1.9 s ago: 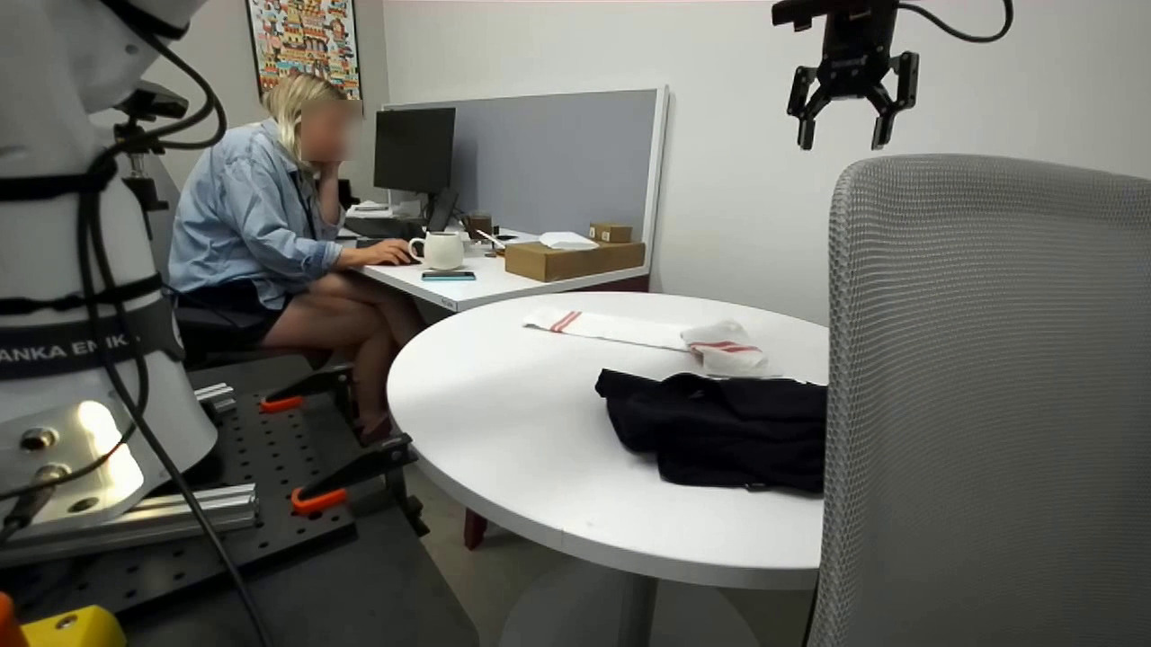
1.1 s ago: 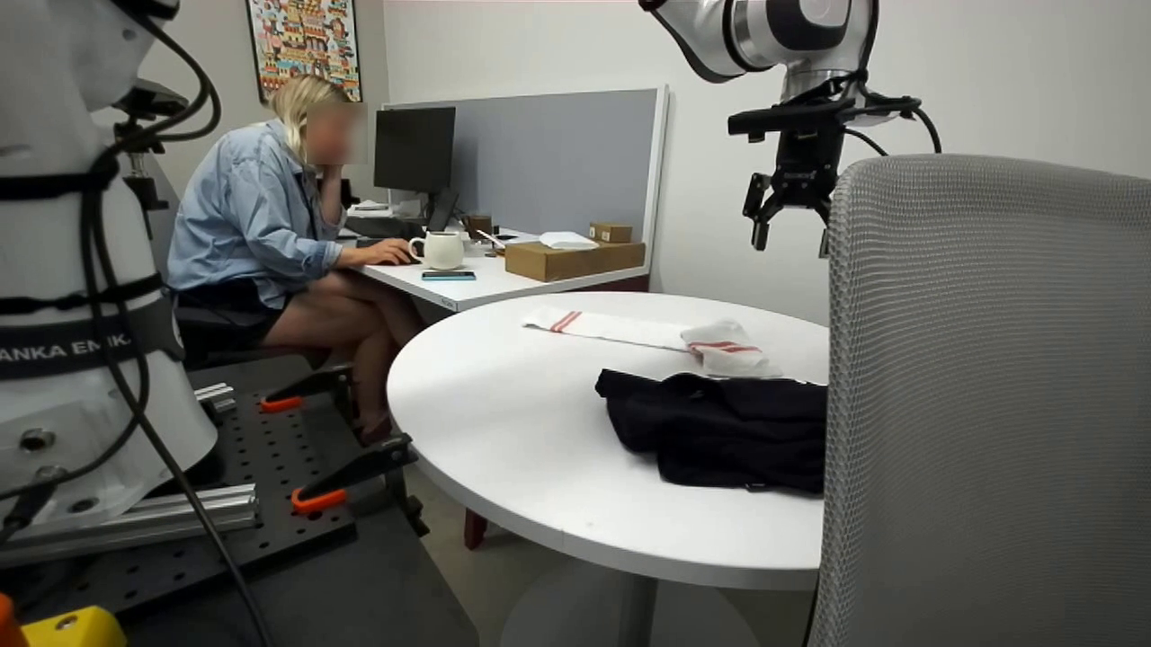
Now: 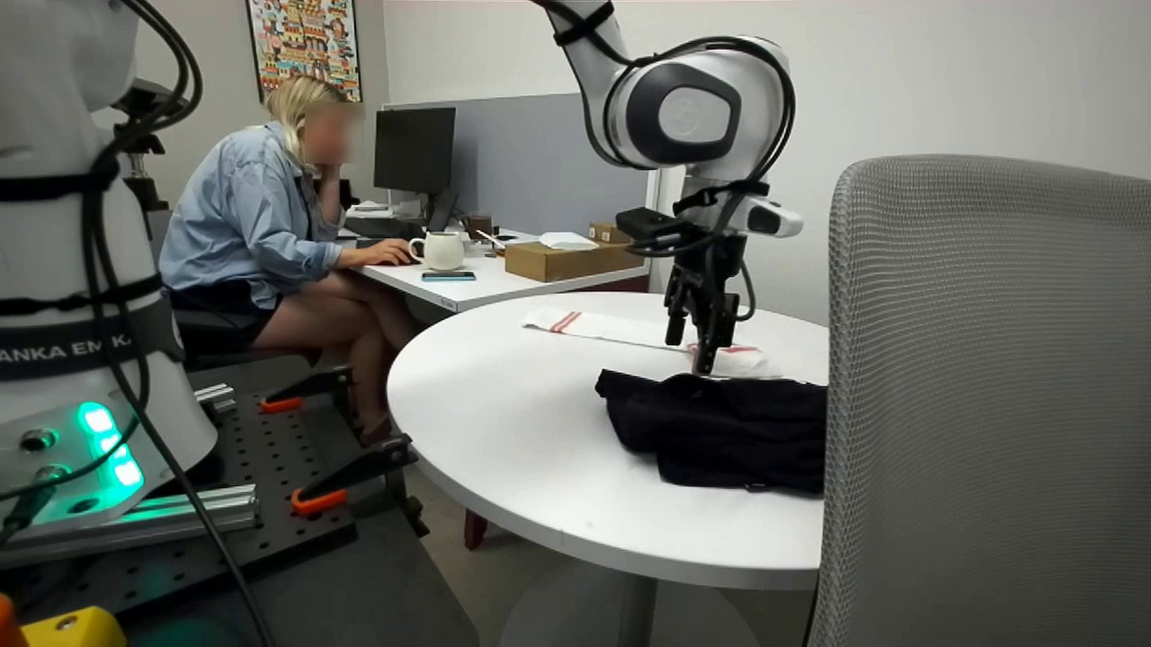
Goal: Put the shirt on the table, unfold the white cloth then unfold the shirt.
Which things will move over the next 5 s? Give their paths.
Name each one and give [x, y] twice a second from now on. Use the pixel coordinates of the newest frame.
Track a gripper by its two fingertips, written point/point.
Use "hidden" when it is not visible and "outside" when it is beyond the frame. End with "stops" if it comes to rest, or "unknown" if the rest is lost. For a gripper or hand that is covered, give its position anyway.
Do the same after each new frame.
black shirt: [734, 430] [734, 430] [734, 430] [734, 430] [734, 430] [734, 430] [734, 430] [734, 430] [734, 428] [739, 396] [745, 359]
gripper: [699, 375]/[673, 347] [652, 396]/[651, 359] [669, 364]/[672, 328] [696, 347]/[696, 315] [701, 354]/[699, 326] [710, 379]/[707, 352] [719, 401]/[714, 374] [728, 415]/[722, 390] [730, 403]/[728, 394] [752, 328]/[752, 327] [794, 217]/[793, 216]

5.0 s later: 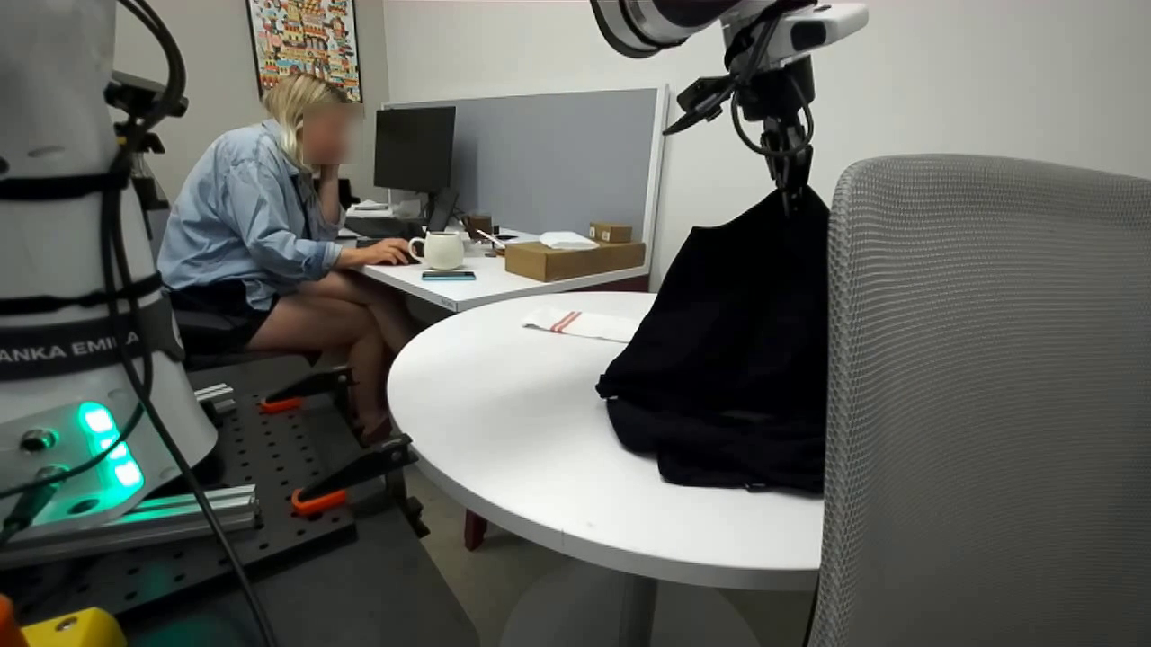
black shirt: [745, 359] [742, 336] [752, 313] [742, 277] [747, 222] [803, 195] [844, 158] [863, 118] [826, 136] [775, 123] [671, 113]
gripper: [794, 217]/[793, 216] [781, 159]/[780, 158] [770, 100]/[768, 100] [778, 30]/[776, 30] outside outside outside outside outside outside outside

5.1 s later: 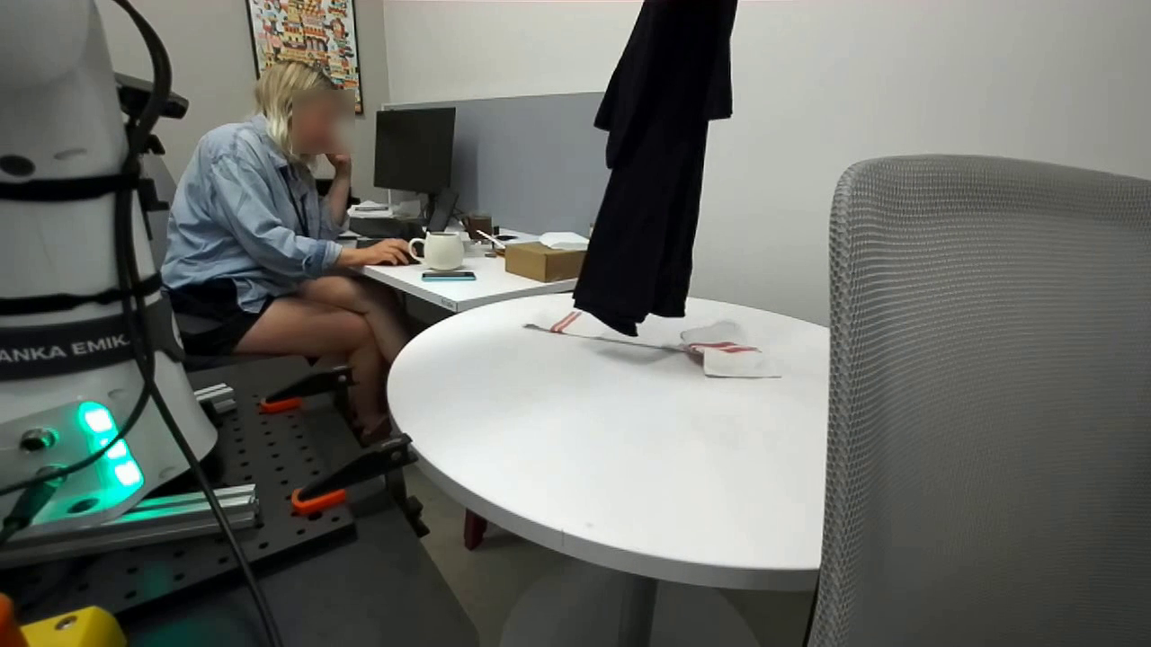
black shirt: [658, 113] [608, 157] [535, 173] [443, 160] [443, 155] [525, 159] [631, 223] [678, 263] [689, 313] [693, 368] [696, 408]
gripper: outside outside outside outside outside outside [683, 16]/[681, 16] [756, 74]/[753, 74] [819, 115]/[816, 116] [870, 166]/[827, 168] [916, 115]/[832, 127]

